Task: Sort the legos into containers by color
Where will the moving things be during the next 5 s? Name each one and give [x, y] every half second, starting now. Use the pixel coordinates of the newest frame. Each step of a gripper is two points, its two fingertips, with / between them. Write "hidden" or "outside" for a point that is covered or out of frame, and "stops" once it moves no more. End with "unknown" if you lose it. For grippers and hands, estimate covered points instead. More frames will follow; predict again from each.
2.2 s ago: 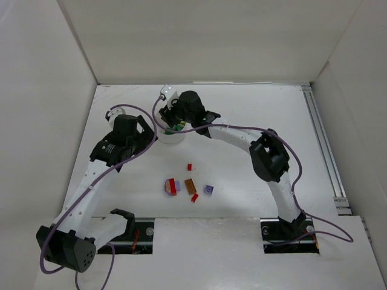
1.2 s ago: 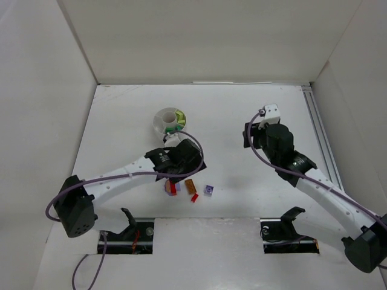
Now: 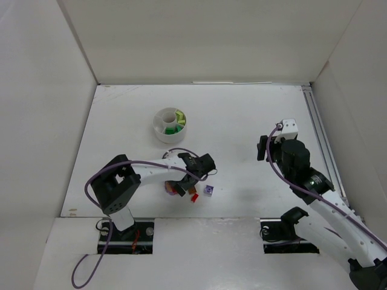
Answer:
robot's left gripper: [183, 189]/[195, 179] [188, 184]/[195, 179] [189, 173]/[194, 169] [157, 118]/[162, 113] [149, 99]/[155, 95] [158, 100]/[163, 97] [162, 108]/[166, 104] [160, 111]/[165, 107] [159, 116]/[170, 107] [154, 116]/[173, 103] [141, 170]/[157, 155]
robot's right gripper: [258, 144]/[276, 141] [259, 143]/[278, 141] [261, 142]/[280, 140] [263, 142]/[282, 141] [263, 143]/[282, 141] [263, 143]/[282, 142] [263, 143]/[282, 142] [263, 143]/[282, 142] [262, 143]/[281, 142] [247, 150]/[267, 143] [200, 169]/[215, 156]

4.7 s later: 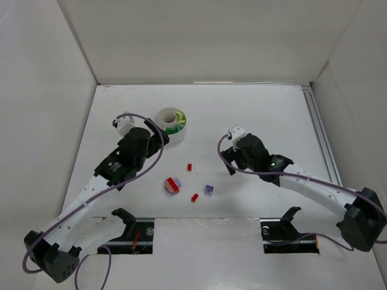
small purple square lego: [209, 190] [209, 190] [209, 190] [209, 190] hidden hidden hidden hidden hidden hidden [160, 128]
robot's left gripper: [147, 146]/[166, 133] [138, 175]/[154, 159] [136, 177]/[151, 160] [135, 179]/[150, 162] [136, 179]/[152, 162] [137, 178]/[152, 161] [132, 163]/[147, 144] [125, 160]/[140, 141] [126, 163]/[141, 144] [134, 166]/[151, 149] [152, 189]/[169, 174]
robot's right gripper: [226, 163]/[243, 151] [191, 168]/[204, 158] [186, 171]/[197, 164] [197, 177]/[210, 171] [202, 193]/[212, 188] [198, 181]/[204, 176] [166, 124]/[173, 119] [154, 123]/[159, 117] [155, 126]/[163, 117] [162, 127]/[174, 114] [215, 125]/[235, 119]

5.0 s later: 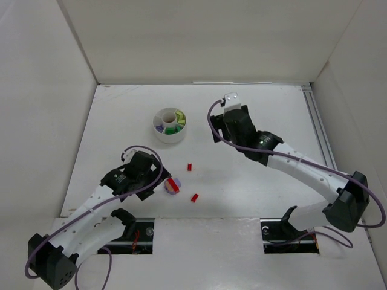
long red lego: [173, 185] [173, 185] [173, 185] [173, 185] [174, 186] [178, 183] [185, 163] [187, 159] [186, 157] stops
lavender lego: [177, 182] [177, 182] [177, 182] [177, 182] [178, 183] [183, 182] [191, 160] [194, 155] [193, 152] stops
robot's left gripper: [153, 191]/[170, 175] [156, 194]/[171, 178] [158, 188]/[171, 174] [161, 189]/[172, 176] [164, 192]/[173, 181] [169, 186]/[177, 178] [183, 151]/[191, 146] [182, 151]/[191, 146] [180, 147]/[188, 143] stops
robot's right gripper: [216, 128]/[236, 121] [224, 139]/[244, 132] [227, 139]/[248, 133] [229, 142]/[250, 136] [231, 146]/[252, 140] [231, 153]/[251, 145] [209, 166]/[221, 152] [196, 159]/[206, 147] [192, 158]/[196, 153] [191, 158]/[197, 151] [189, 153]/[193, 148]

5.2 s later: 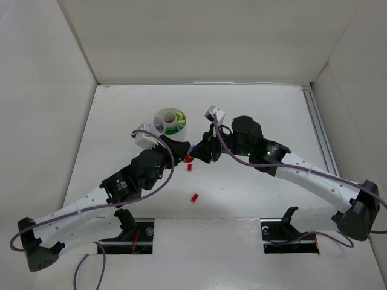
long red lego: [187, 155] [175, 171] [143, 144] [128, 141] [130, 142] [131, 142] [146, 141] [150, 140] [147, 140] stops
lavender lego: [192, 150] [212, 128] hidden [155, 113] [155, 121] hidden [159, 127] [159, 127] [159, 127] hidden hidden
robot's left gripper: [180, 147]/[187, 143] [166, 166]/[174, 160] [134, 143]/[140, 134] [117, 140]/[123, 131] [119, 140]/[126, 131] [121, 139]/[128, 131] [136, 134]/[144, 129] [143, 134]/[151, 132] [139, 134]/[147, 131] stops
robot's right gripper: [190, 153]/[194, 148] [209, 131]/[214, 126] [180, 112]/[184, 106] [154, 114]/[157, 108] [153, 123]/[156, 117] [155, 126]/[159, 118] [167, 136]/[172, 121] [153, 151]/[160, 137] [148, 146]/[156, 134] [143, 143]/[150, 133] [143, 142]/[147, 136]

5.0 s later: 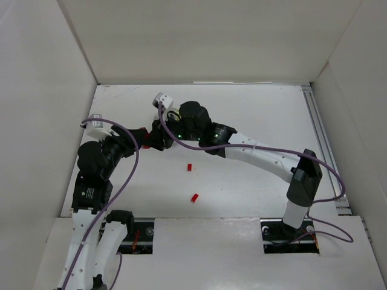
long red lego: [145, 138] [163, 141] [180, 146] [176, 153] [176, 146] [193, 124] [209, 115] [213, 112] [222, 110] [225, 111] [221, 109]
rounded purple lego with orange pattern: hidden [159, 143] [176, 148] [172, 156] [167, 154] [167, 154] [162, 136] [154, 114] [158, 125] stops
robot's left gripper: [137, 133]/[145, 129] [138, 136]/[155, 132] [163, 145]/[171, 160] [165, 147]/[171, 159] [166, 150]/[168, 155] [166, 150]/[169, 155] [169, 137]/[172, 138] [150, 113]/[155, 110] [153, 120]/[158, 117] [155, 120]/[160, 117] [153, 120]/[161, 116]
robot's right gripper: [143, 142]/[147, 136] [163, 145]/[166, 139] [185, 153]/[182, 147] [177, 157]/[174, 151] [172, 155]/[169, 149] [193, 129]/[192, 124] [208, 124]/[207, 119] [214, 116]/[214, 112] [223, 112]/[227, 108] stops

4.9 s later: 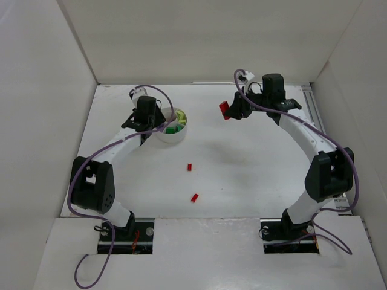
long red lego: [225, 111] [200, 99] [174, 92] [158, 100] [160, 105] [160, 106] hidden hidden hidden hidden hidden
robot's left gripper: [153, 120]/[161, 116] [146, 121]/[165, 112] [126, 127]/[143, 111] [126, 135]/[143, 118] [125, 135]/[142, 119] [126, 135]/[142, 119] [126, 135]/[143, 119] [154, 139]/[174, 130] [180, 161]/[194, 160] [187, 165]/[193, 164] [188, 164]/[191, 164]
robot's right gripper: [224, 114]/[227, 110] [213, 109]/[217, 105] [172, 96]/[175, 90] [157, 104]/[160, 99] [159, 110]/[162, 105] [160, 111]/[163, 105] [158, 107]/[162, 98] [191, 100]/[207, 87] [244, 123]/[264, 119] [251, 124]/[272, 122] [252, 124]/[274, 122]

